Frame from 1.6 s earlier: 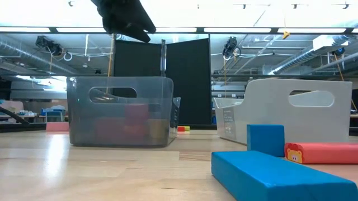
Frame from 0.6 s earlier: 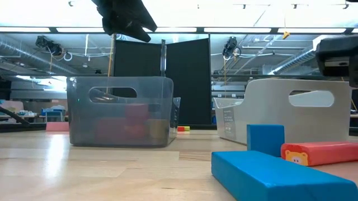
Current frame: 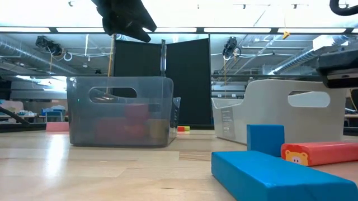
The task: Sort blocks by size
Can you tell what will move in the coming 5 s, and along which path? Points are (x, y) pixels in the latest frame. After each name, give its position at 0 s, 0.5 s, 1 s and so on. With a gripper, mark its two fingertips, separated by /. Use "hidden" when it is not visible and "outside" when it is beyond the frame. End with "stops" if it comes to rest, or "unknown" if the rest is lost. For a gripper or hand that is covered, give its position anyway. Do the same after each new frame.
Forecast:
robot's left gripper: (150, 40)/(155, 30) (150, 40)/(155, 29) (146, 45)/(152, 35) (119, 60)/(128, 55) (101, 78)/(112, 79) (90, 98)/(102, 100) (71, 115)/(86, 118) (73, 122)/(89, 124) (84, 121)/(98, 122) (89, 119)/(95, 123) (93, 117)/(81, 124)
robot's right gripper: outside outside outside (260, 72)/(249, 69) (262, 25)/(248, 32) (285, 27)/(270, 34) (284, 33)/(269, 41) (281, 28)/(266, 37) (279, 29)/(265, 38) (274, 30)/(262, 39) (266, 35)/(257, 42)

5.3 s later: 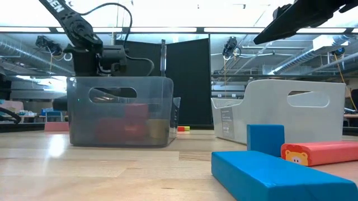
blue rectangular block: hidden hidden (121, 91) (163, 48) (208, 23) (248, 63) hidden hidden hidden hidden hidden
robot's left gripper: (100, 121)/(86, 129) (94, 130)/(84, 135) (127, 92)/(124, 92) outside (216, 14)/(217, 3) (251, 63)/(260, 49) (192, 32)/(198, 8) (136, 20)/(135, 5) (132, 15)/(129, 1) (132, 14)/(129, 0) (131, 27)/(132, 17)
robot's right gripper: (265, 37)/(255, 43) (265, 37)/(256, 42) outside/(253, 0) outside outside outside outside outside/(224, 12) (197, 64)/(198, 67) (177, 87)/(180, 89) (174, 93)/(176, 94)

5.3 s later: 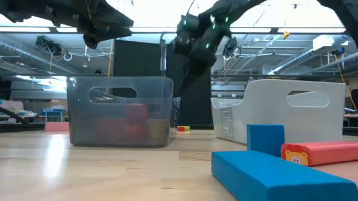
long red block with bear face: (323, 154) (323, 154) (323, 154) (323, 154) (323, 154) (316, 135) (294, 60) hidden hidden hidden hidden
white plastic bin: (281, 114) (281, 114) (281, 114) (276, 114) (273, 114) (277, 114) (282, 114) stops
robot's left gripper: (132, 33)/(133, 24) (132, 39)/(134, 30) (130, 37)/(130, 24) (130, 34)/(128, 19) (130, 34)/(128, 20) (130, 34)/(128, 20) (130, 33)/(128, 19) (128, 36)/(124, 21) (88, 45)/(74, 35) outside outside
robot's right gripper: (184, 85)/(181, 88) (223, 16)/(206, 26) (338, 42)/(277, 55) outside/(308, 129) (351, 164)/(303, 148) (353, 159)/(324, 151) (287, 30)/(272, 36) (274, 60)/(270, 59) (258, 62)/(251, 63) (247, 25)/(239, 34) (245, 17)/(238, 28)

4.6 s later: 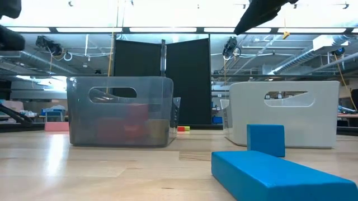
yellow arch block: hidden hidden hidden hidden (101, 28) (233, 40) (275, 77) hidden hidden hidden hidden
robot's left gripper: outside outside outside outside (110, 42)/(109, 41) (245, 42)/(246, 41) (263, 71)/(275, 62) (191, 26)/(194, 9) outside outside outside
robot's right gripper: (246, 24)/(238, 33) (245, 17)/(238, 28) (243, 17)/(237, 27) (242, 18)/(236, 27) outside outside outside outside outside (300, 87)/(237, 80) (292, 131)/(239, 119)

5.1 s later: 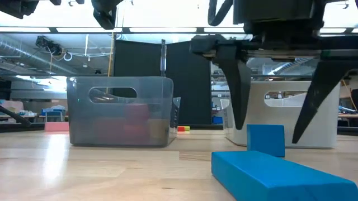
small blue cube: (266, 141) (273, 141) (252, 100) hidden hidden (124, 87) (125, 121) stops
robot's left gripper: outside outside outside outside outside outside (82, 1)/outside outside outside outside outside
robot's right gripper: (292, 135)/(242, 123) (294, 149)/(255, 140) (273, 117)/(243, 111) outside outside (132, 38)/(139, 41) (184, 14)/(189, 24) outside outside outside outside

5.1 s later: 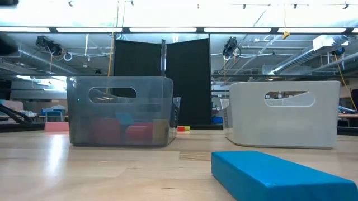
flat red block: hidden hidden (235, 19) (267, 66) hidden hidden hidden hidden hidden hidden hidden
robot's left gripper: outside outside (246, 16)/(250, 6) (265, 73)/(276, 61) (196, 44)/(202, 31) (110, 72)/(117, 67) (70, 88)/(76, 91) (69, 99)/(74, 103) (85, 94)/(89, 96) (63, 109)/(67, 113) (62, 122)/(67, 125)

